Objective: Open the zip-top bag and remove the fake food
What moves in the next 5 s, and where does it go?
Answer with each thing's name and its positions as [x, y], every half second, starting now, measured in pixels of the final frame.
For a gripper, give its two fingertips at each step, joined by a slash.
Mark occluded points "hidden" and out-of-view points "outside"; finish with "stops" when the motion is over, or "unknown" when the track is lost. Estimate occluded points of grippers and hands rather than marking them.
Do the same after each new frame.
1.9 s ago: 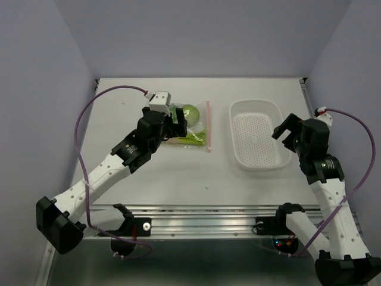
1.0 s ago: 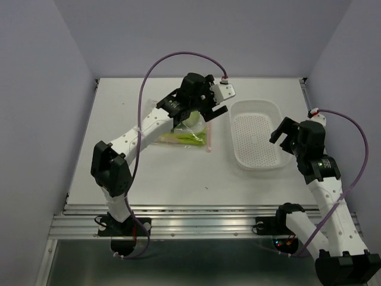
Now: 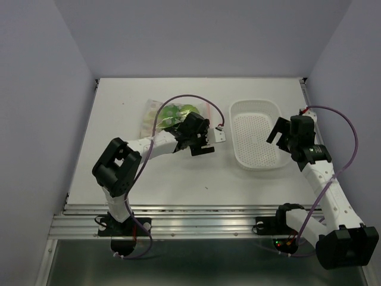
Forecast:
clear zip-top bag with pink zipper: [177, 125] [177, 125] [177, 124] [176, 123] [180, 124] [192, 128] [192, 129] [197, 151] [196, 160] stops
fake celery stalk: [179, 139] [179, 139] [179, 139] [178, 138] [181, 135] [193, 134] [194, 135] [199, 152] [197, 161] stops
round pale green fake cabbage: [189, 115] [189, 115] [189, 115] [189, 114] [192, 115] [204, 119] [203, 121] [205, 135] [204, 144] stops
dark green leafy fake vegetable: [166, 117] [166, 117] [166, 117] [166, 117] [170, 119] [186, 126] [185, 128] [194, 152] [193, 161] stops
robot's left gripper: [200, 131]/[203, 149] [198, 135]/[201, 151] [198, 139]/[199, 144] [199, 138]/[199, 138] [201, 126]/[201, 126] [210, 108]/[210, 108] [213, 113]/[213, 113] [205, 124]/[205, 124] [206, 133]/[206, 133] [207, 134]/[207, 134] [208, 136]/[208, 136]
robot's right gripper: [272, 136]/[292, 145] [271, 137]/[291, 146] [271, 138]/[291, 146] [268, 138]/[288, 146] [246, 128]/[261, 133] [228, 122]/[241, 127] [232, 123]/[249, 115] [229, 137]/[236, 114] [222, 140]/[223, 115] [216, 139]/[215, 122] [212, 137]/[212, 124]

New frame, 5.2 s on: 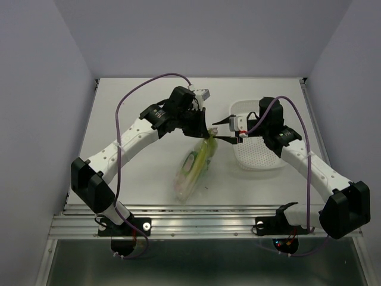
clear zip-top bag with pink zipper: [195, 163] [195, 164] [195, 166] [193, 167] [190, 169] [190, 168] [192, 167] [192, 163] [189, 159] [182, 167] [177, 171]
fake celery stalk: [197, 164] [197, 166] [196, 167] [196, 168] [193, 170] [193, 169] [195, 169] [193, 166] [191, 162] [186, 168] [182, 172]
round pale green fake cabbage: [206, 147] [205, 147] [205, 148] [204, 148] [200, 150] [199, 150] [201, 149] [201, 147] [198, 143] [195, 151] [189, 154]
dark green leafy fake vegetable: [192, 163] [191, 164] [190, 165] [190, 166] [186, 168] [187, 168] [189, 166] [189, 161] [184, 158] [177, 165] [171, 167]
robot's left gripper: [209, 136]/[209, 136] [209, 137]/[209, 137] [209, 137]/[209, 137] [207, 139]/[207, 139] [203, 141]/[203, 141] [203, 142]/[203, 142] [204, 141]/[204, 141] [204, 143]/[204, 143] [199, 136]/[199, 136] [197, 143]/[197, 143] [197, 148]/[197, 148]
robot's right gripper: [212, 137]/[211, 125] [211, 135]/[211, 130] [211, 135]/[211, 132] [210, 132]/[209, 129] [208, 132]/[208, 130] [208, 132]/[208, 130] [208, 130]/[207, 128] [211, 124]/[211, 122] [207, 115]/[210, 108] [224, 94]/[242, 87] [217, 118]/[232, 121]

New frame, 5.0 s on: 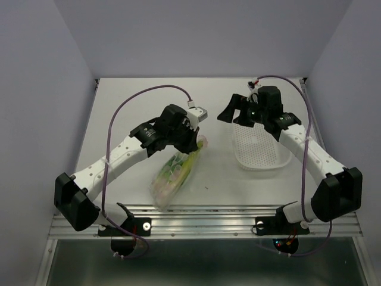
clear zip-top bag with pink zipper: [177, 171] [176, 171] [176, 171] [176, 171] [176, 171] [180, 169] [189, 163] [190, 161] [189, 157] [184, 143] [179, 132]
fake celery stalk: [182, 172] [179, 172] [179, 172] [179, 172] [179, 173] [183, 172] [195, 171] [195, 169] [194, 167] [188, 154] [181, 142]
round pale green fake cabbage: [189, 154] [187, 154] [187, 154] [187, 154] [187, 154] [188, 151] [190, 145] [190, 144] [189, 141] [188, 131] [187, 123]
dark green leafy fake vegetable: [171, 167] [170, 168] [170, 169] [170, 169] [170, 170] [172, 170] [176, 167] [178, 164] [178, 161] [175, 147] [172, 133]
robot's left gripper: [197, 148]/[197, 148] [194, 147]/[194, 147] [193, 148]/[193, 148] [193, 148]/[193, 148] [192, 148]/[192, 148] [190, 148]/[194, 151] [182, 136]/[201, 144] [190, 132]/[211, 132] [192, 130]/[194, 130] [182, 103]/[182, 103] [182, 115]/[182, 115]
robot's right gripper: [217, 118]/[232, 121] [212, 130]/[225, 138] [202, 137]/[216, 145] [200, 140]/[208, 144] [199, 141]/[203, 143] [200, 140]/[200, 140] [200, 133]/[200, 133] [203, 130]/[203, 130] [204, 127]/[204, 127] [206, 122]/[206, 122] [203, 129]/[203, 129]

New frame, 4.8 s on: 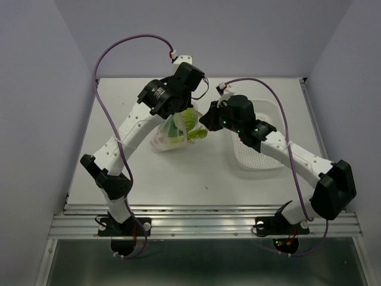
clear zip-top bag with pink zipper: [179, 129] [179, 137] [179, 140] [178, 141] [177, 142] [176, 143] [175, 143] [175, 144] [176, 145] [180, 147] [186, 146]
fake celery stalk: [182, 139] [179, 146] [178, 150] [178, 151] [177, 152] [177, 153] [177, 153] [177, 154] [178, 155] [182, 154] [190, 152]
round pale green fake cabbage: [186, 120] [188, 127] [189, 131] [189, 134] [189, 136] [188, 137] [187, 137] [187, 138] [188, 139] [191, 138] [198, 135]
dark green leafy fake vegetable: [172, 131] [171, 136] [171, 138] [170, 139] [170, 139] [169, 140] [168, 140] [168, 141] [169, 142] [174, 143] [179, 144]
robot's left gripper: [180, 100]/[180, 100] [188, 120]/[188, 120] [191, 121]/[191, 121] [192, 123]/[192, 123] [193, 124]/[193, 124] [194, 124]/[194, 124] [196, 125]/[196, 125] [197, 126]/[197, 126] [196, 128]/[196, 128] [193, 130]/[193, 130] [191, 131]/[191, 131]
robot's right gripper: [201, 119]/[201, 119] [204, 135]/[210, 134] [197, 136]/[212, 129] [195, 144]/[205, 140] [191, 151]/[198, 147] [188, 156]/[196, 152] [186, 158]/[193, 155] [185, 158]/[189, 157] [188, 158]/[188, 158] [191, 143]/[191, 143] [201, 137]/[201, 137]

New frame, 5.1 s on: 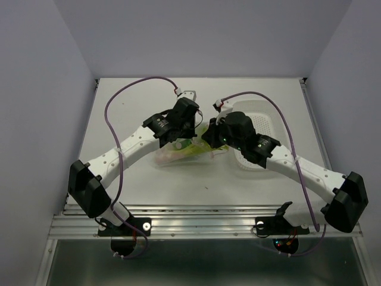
clear zip-top bag with pink zipper: [188, 146] [186, 147] [188, 150] [183, 151] [177, 153] stops
fake celery stalk: [191, 151] [189, 151] [197, 138] [215, 122] [252, 87] [257, 117] [267, 127] [272, 127] stops
round pale green fake cabbage: [199, 135] [197, 137] [197, 139] [196, 140] [189, 148] stops
dark green leafy fake vegetable: [180, 144] [177, 145] [177, 148] [175, 152] [168, 154] stops
robot's left gripper: [191, 131]/[191, 131] [193, 131]/[193, 131] [191, 134]/[191, 134] [190, 136]/[190, 136] stops
robot's right gripper: [202, 135]/[202, 135] [192, 131]/[192, 131] [205, 114]/[205, 114] [230, 99]/[230, 99] [258, 80]/[258, 80] [274, 99]/[274, 99] [273, 114]/[273, 114] [258, 115]/[258, 115] [247, 110]/[268, 110] [256, 124]/[275, 132] [261, 128]/[276, 137]

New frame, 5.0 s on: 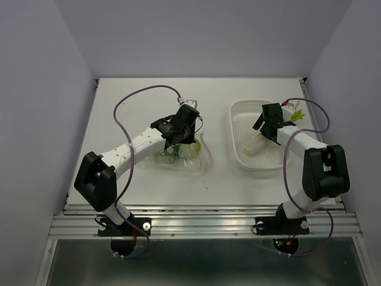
fake celery stalk: [273, 130] [271, 124] [267, 117] [263, 129] stops
robot's left gripper: [191, 138]/[191, 138] [190, 136]/[190, 136] [190, 135]/[190, 135] [191, 134]/[191, 134] [191, 134]/[191, 134] [191, 134]/[191, 134] [192, 131]/[192, 131] stops
robot's right gripper: [261, 128]/[277, 138] [267, 124]/[274, 126] [266, 121]/[272, 120] [263, 134]/[270, 132] [264, 139]/[270, 137] [259, 128]/[278, 124] [230, 118]/[244, 115] [193, 140]/[206, 141] [196, 136]/[208, 144] [194, 140]/[206, 148] [197, 141]/[210, 149]

